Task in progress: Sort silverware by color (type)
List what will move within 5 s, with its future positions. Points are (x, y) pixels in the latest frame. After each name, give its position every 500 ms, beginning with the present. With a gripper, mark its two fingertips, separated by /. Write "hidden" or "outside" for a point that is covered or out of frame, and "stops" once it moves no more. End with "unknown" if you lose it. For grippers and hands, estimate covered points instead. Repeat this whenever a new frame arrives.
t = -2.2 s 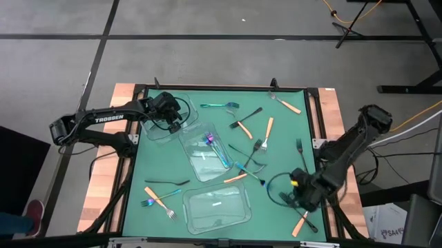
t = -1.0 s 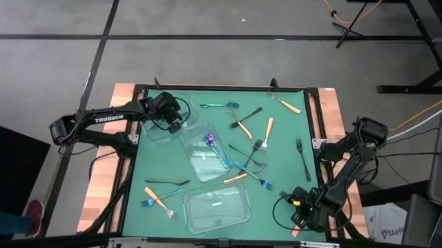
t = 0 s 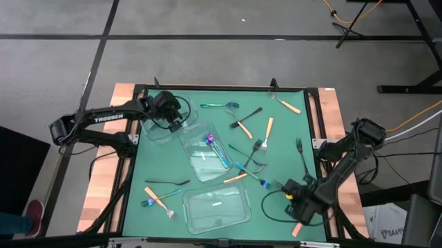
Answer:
black fork: (290, 194) (279, 167) (262, 143) (239, 134) (231, 135) (230, 137) (230, 137) (230, 137) (229, 136) (229, 135) (229, 129)
robot's left gripper: (178, 111)/(179, 113) (188, 103)/(189, 105) (202, 104)/(203, 106) (208, 114)/(209, 116) (219, 130)/(220, 132) (227, 138)/(227, 139) (229, 140)/(230, 141) (230, 140)/(230, 141) (230, 140)/(230, 141) (230, 140)/(230, 140) (230, 134)/(230, 134)
robot's right gripper: (292, 195)/(292, 195) (280, 165)/(280, 165) (260, 139)/(260, 139) (234, 133)/(234, 133) (229, 136)/(229, 136) (229, 136)/(229, 136) (229, 136)/(229, 136) (227, 135)/(227, 135) (227, 135)/(227, 135) (227, 136)/(225, 134) (230, 135)/(228, 131)

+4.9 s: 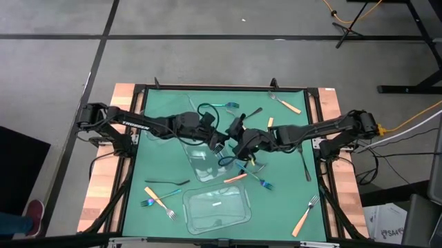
black fork: (230, 134) (226, 110) (200, 103) (184, 105) (175, 111) (172, 116) (173, 120) (173, 124) stops
robot's left gripper: (230, 137)/(230, 137) (225, 114)/(225, 114) (198, 98)/(198, 98) (179, 109)/(179, 109) (170, 113)/(171, 113) (170, 119)/(170, 119) (171, 122)/(171, 122) (173, 121)/(173, 121) (173, 121)/(174, 123) (177, 113)/(178, 115) (190, 91)/(191, 93)
robot's right gripper: (228, 136)/(226, 132) (241, 130)/(239, 125) (247, 129)/(246, 124) stops

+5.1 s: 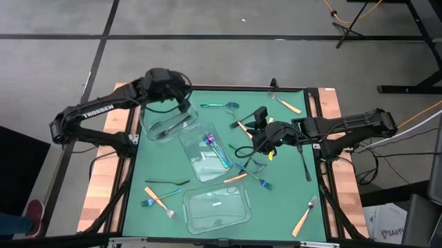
robot's left gripper: (193, 87)/(194, 89) (221, 81)/(222, 83) (225, 96)/(226, 98) (224, 96)/(225, 98) (225, 97)/(225, 99) (226, 98)/(226, 101) (226, 100)/(226, 102) (227, 102)/(227, 105) (227, 103)/(228, 106) (220, 107)/(220, 109) (211, 107)/(212, 110)
robot's right gripper: (247, 130)/(246, 125) (247, 130)/(246, 125) (247, 130)/(246, 125) (247, 130)/(245, 125) (249, 121)/(249, 116) (250, 121)/(251, 116) (248, 129)/(250, 124) (245, 129)/(246, 125) (245, 132)/(246, 128) (245, 130)/(246, 130) (246, 126)/(246, 126)

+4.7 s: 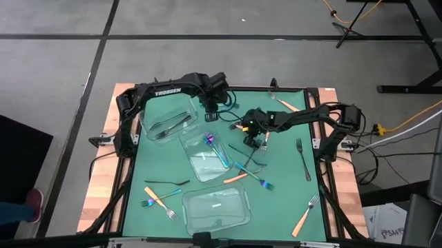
wooden-handled fork: (236, 125) (233, 122) (229, 152) (227, 177) (223, 196) (216, 206) (214, 208) (211, 206) (212, 207) (213, 206) (211, 203)
robot's left gripper: (216, 108)/(216, 110) (206, 110)/(207, 113) (198, 136)/(198, 139) (195, 152)/(195, 155) (192, 160)/(193, 163) (186, 173)/(186, 176) (178, 186)/(178, 189) (172, 190)/(173, 194) (172, 192)/(172, 195) stops
robot's right gripper: (246, 129)/(246, 129) (245, 128)/(245, 128) (242, 156)/(242, 155) (241, 183)/(241, 182) (238, 197)/(238, 197) (231, 204)/(230, 203) (228, 206)/(228, 205) (227, 202)/(226, 201) (226, 204)/(226, 203) (225, 203)/(225, 201) (225, 204)/(223, 200)

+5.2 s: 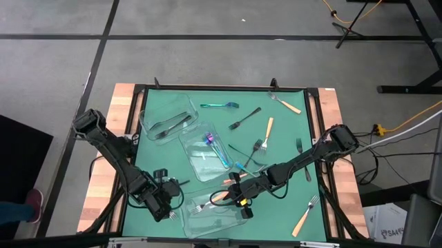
wooden-handled fork: (211, 202) (211, 201) (211, 201) (211, 201) (210, 199) (207, 195) (205, 192) stops
clear plastic container: (214, 210) (214, 210) (214, 210) (214, 210) (212, 208) (209, 203) stops
robot's left gripper: (172, 195)/(172, 198) (172, 194)/(172, 197) (171, 193)/(171, 196) (170, 194)/(170, 197) (169, 195)/(169, 198) (166, 193)/(167, 196) (167, 195)/(168, 198) (169, 195)/(170, 198) (163, 194)/(164, 196) stops
robot's right gripper: (225, 204)/(223, 200) (225, 204)/(224, 199) (238, 198)/(236, 193) (249, 192)/(247, 187) (250, 191)/(248, 186) (250, 191)/(248, 186) (250, 191)/(248, 186) (250, 191)/(248, 186) (245, 187)/(244, 183) (239, 175)/(239, 171) (242, 194)/(241, 190)

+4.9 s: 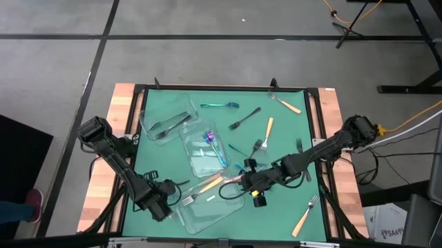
robot's left gripper: (160, 194)/(161, 196) (162, 196)/(162, 198) (164, 195)/(165, 198) (162, 195)/(163, 198) (165, 197)/(165, 199) (163, 195)/(164, 197) (163, 196)/(163, 196) (159, 194)/(159, 195) (177, 169)/(177, 169) (204, 142)/(204, 142) (211, 135)/(211, 136)
robot's right gripper: (240, 191)/(239, 187) (246, 205)/(244, 200) (248, 198)/(247, 194) (248, 198)/(247, 194) (248, 198)/(247, 194) (248, 198)/(247, 194) (249, 198)/(248, 194) (257, 193)/(256, 188) (260, 191)/(258, 187) (259, 190)/(257, 185) (251, 171)/(249, 166)

